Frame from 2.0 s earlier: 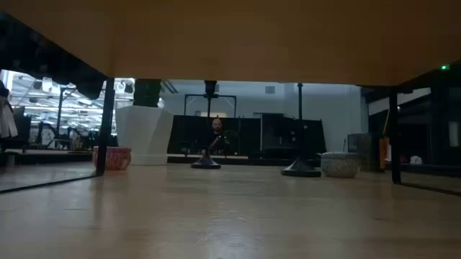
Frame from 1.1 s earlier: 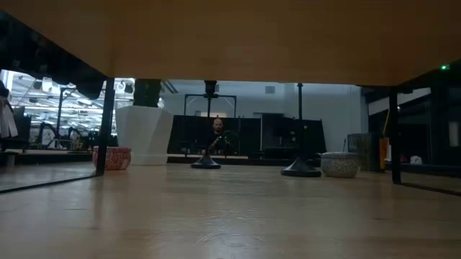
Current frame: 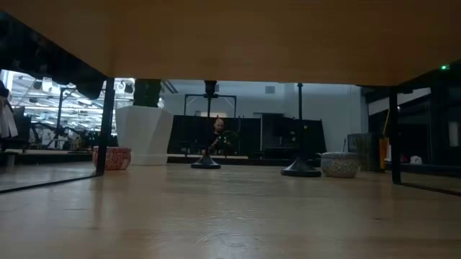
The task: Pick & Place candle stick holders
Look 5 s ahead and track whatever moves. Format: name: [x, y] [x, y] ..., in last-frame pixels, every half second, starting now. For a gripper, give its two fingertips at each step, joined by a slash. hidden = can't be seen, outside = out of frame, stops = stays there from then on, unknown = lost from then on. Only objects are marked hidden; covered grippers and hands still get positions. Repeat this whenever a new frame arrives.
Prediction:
robot's right gripper: [353, 79]/[355, 80] [353, 79]/[355, 80] [353, 78]/[355, 79] [354, 79]/[358, 78] [340, 62]/[344, 59] [338, 44]/[335, 45] [343, 38]/[336, 40] [343, 38]/[336, 40] [342, 37]/[336, 43] [332, 34]/[327, 41] [305, 52]/[305, 58]

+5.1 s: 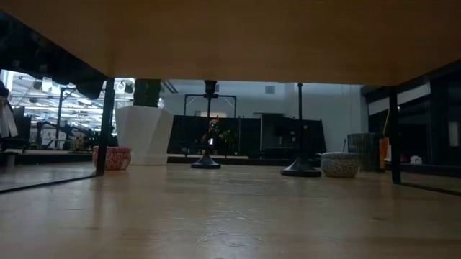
black candlestick holder: [300, 128] [300, 128] [300, 128] [296, 115] [292, 76] hidden hidden hidden hidden hidden hidden
robot's right gripper: [304, 57]/[305, 64] [306, 68]/[307, 76] [292, 78]/[294, 83] [290, 72]/[291, 74] [304, 20]/[305, 24] outside outside outside outside outside outside

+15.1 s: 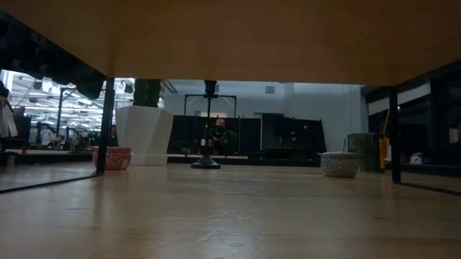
robot's left gripper: [118, 73]/[118, 73] [118, 73]/[118, 73] [118, 73]/[118, 73] [118, 73]/[118, 73] [118, 73]/[118, 73] [118, 73]/[118, 73] [121, 59]/[121, 59] [122, 48]/[122, 47] [122, 48]/[122, 47] [119, 44]/[119, 43] [117, 42]/[116, 41]
robot's right gripper: outside outside outside outside [382, 19]/[392, 26] [386, 47]/[401, 50] [386, 57]/[404, 61] [381, 63]/[399, 66] [378, 93]/[391, 92] [355, 101]/[367, 102] [357, 122]/[361, 122]

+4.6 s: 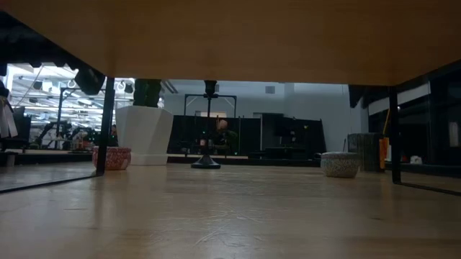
dark candle jar with orange label: [367, 153] [367, 153] [368, 153] [373, 153] [381, 152] [392, 152] [402, 152] [409, 152] stops
robot's right gripper: [352, 106]/[363, 106] [357, 125]/[361, 125] [364, 129]/[368, 129] [375, 141]/[379, 140] [396, 131]/[400, 130] [430, 128]/[434, 128] [416, 128]/[419, 129] [362, 125]/[363, 127] [408, 126]/[409, 127] [437, 111]/[438, 112] [339, 101]/[339, 102]

